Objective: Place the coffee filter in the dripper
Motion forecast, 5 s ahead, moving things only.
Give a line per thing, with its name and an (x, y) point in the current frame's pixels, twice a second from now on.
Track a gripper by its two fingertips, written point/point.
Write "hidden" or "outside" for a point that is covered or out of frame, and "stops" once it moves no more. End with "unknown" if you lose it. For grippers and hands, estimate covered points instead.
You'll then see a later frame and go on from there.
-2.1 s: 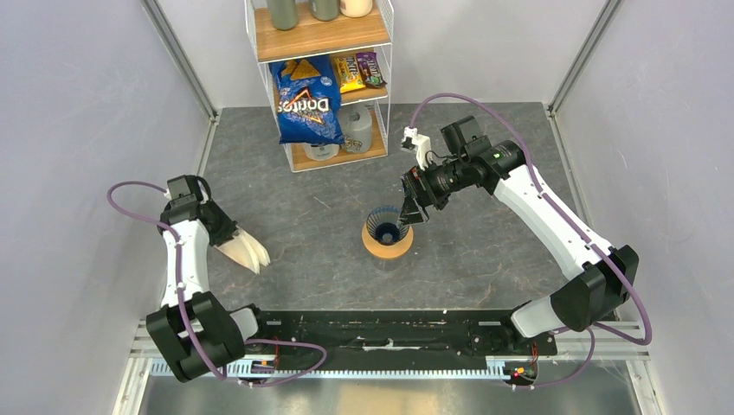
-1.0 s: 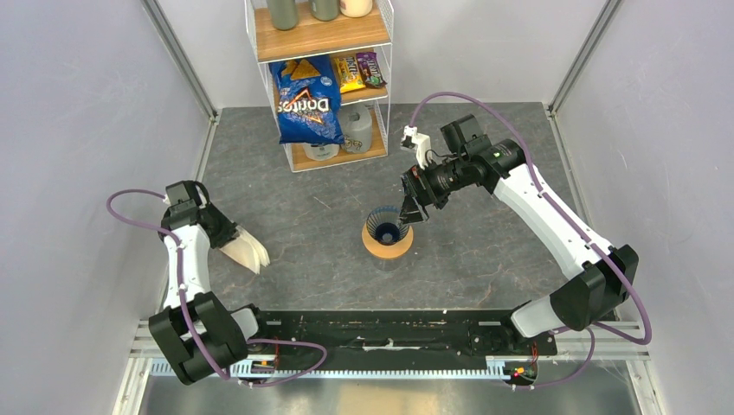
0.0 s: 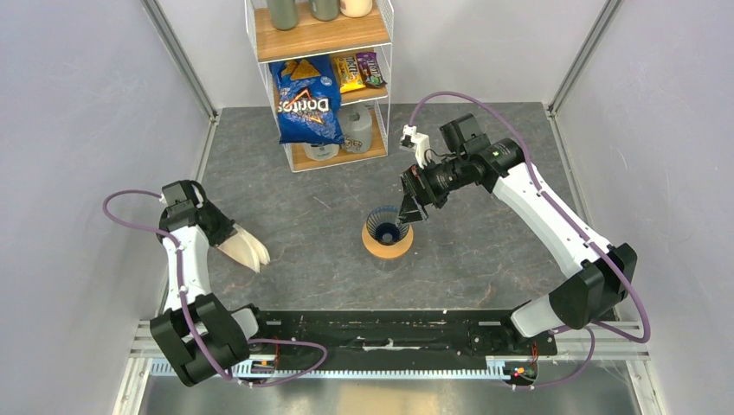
white paper coffee filter: (247, 244) (244, 240) (241, 232) (240, 222) (240, 214) (243, 208) (249, 205) (255, 202) (271, 193) (287, 187) (289, 194)
robot's left gripper: (234, 231)/(234, 231) (227, 222)/(227, 222) (227, 213)/(227, 213) (231, 207)/(231, 207) (234, 204)/(234, 204) (237, 199)/(237, 199) (241, 198)/(241, 198) (242, 198)/(242, 198) (247, 197)/(251, 191) (256, 181)/(263, 173) (270, 197)/(277, 190)
robot's right gripper: (397, 222)/(410, 207) (393, 217)/(406, 203) (357, 207)/(371, 192) (289, 225)/(306, 207) (261, 232)/(277, 211) (257, 230)/(267, 216) (262, 218)/(262, 218) (262, 221)/(262, 221) (273, 220)/(273, 220) (307, 202)/(307, 202) (307, 205)/(307, 205)

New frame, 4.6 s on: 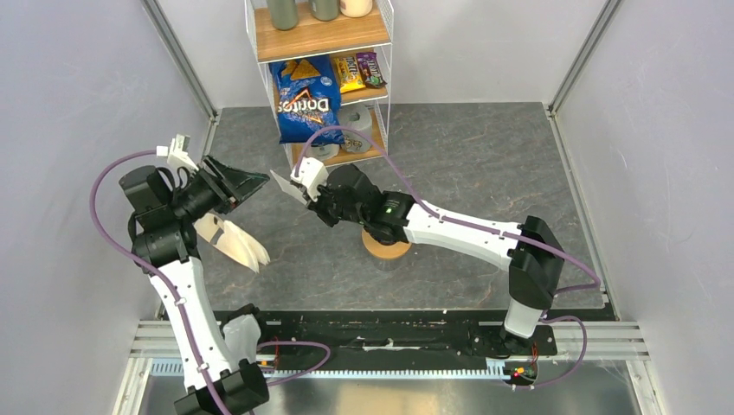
white paper coffee filter: (290, 189) (289, 195) (288, 201) (287, 202) (286, 203) (286, 204) (286, 204) (286, 203) stops
robot's left gripper: (260, 183)/(267, 175) (273, 200)/(280, 193) (271, 202)/(280, 194) (273, 202)/(278, 197) (277, 198)/(278, 197) (277, 197)/(280, 193) (275, 195)/(278, 191) (274, 196)/(276, 193) (275, 195)/(275, 195) (272, 199)/(272, 199) (270, 199)/(270, 199)
robot's right gripper: (312, 204)/(312, 204) (306, 206)/(306, 206) (304, 209)/(304, 209) (303, 212)/(303, 212) (303, 212)/(303, 212) (303, 212)/(303, 212) (303, 213)/(303, 213) (304, 212)/(304, 212) (305, 210)/(305, 210) (305, 212)/(305, 212) (300, 219)/(300, 219)

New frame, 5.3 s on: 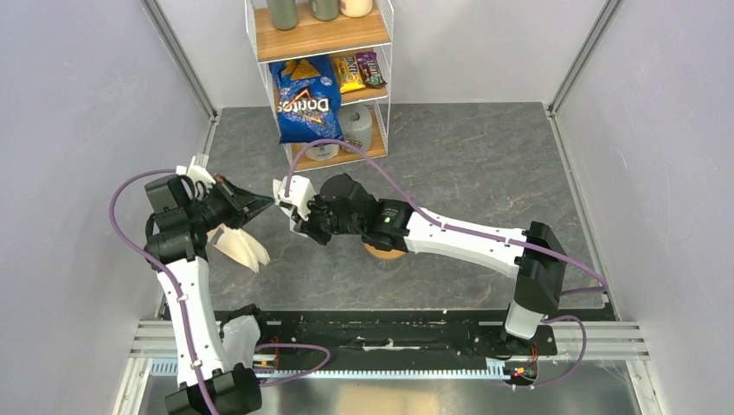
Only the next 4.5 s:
white paper coffee filter: (287, 204) (282, 204) (284, 199) (286, 193) stops
robot's left gripper: (272, 199)/(272, 199) (276, 202)/(276, 202) (275, 203)/(282, 196) (272, 200)/(279, 192) stops
robot's right gripper: (296, 227)/(296, 227) (293, 226)/(293, 226) (301, 216)/(301, 216) (316, 200)/(316, 200) (310, 201)/(310, 201) (309, 203)/(309, 203) (307, 204)/(307, 204) (307, 204)/(307, 204) (306, 205)/(306, 205) (302, 209)/(302, 209)

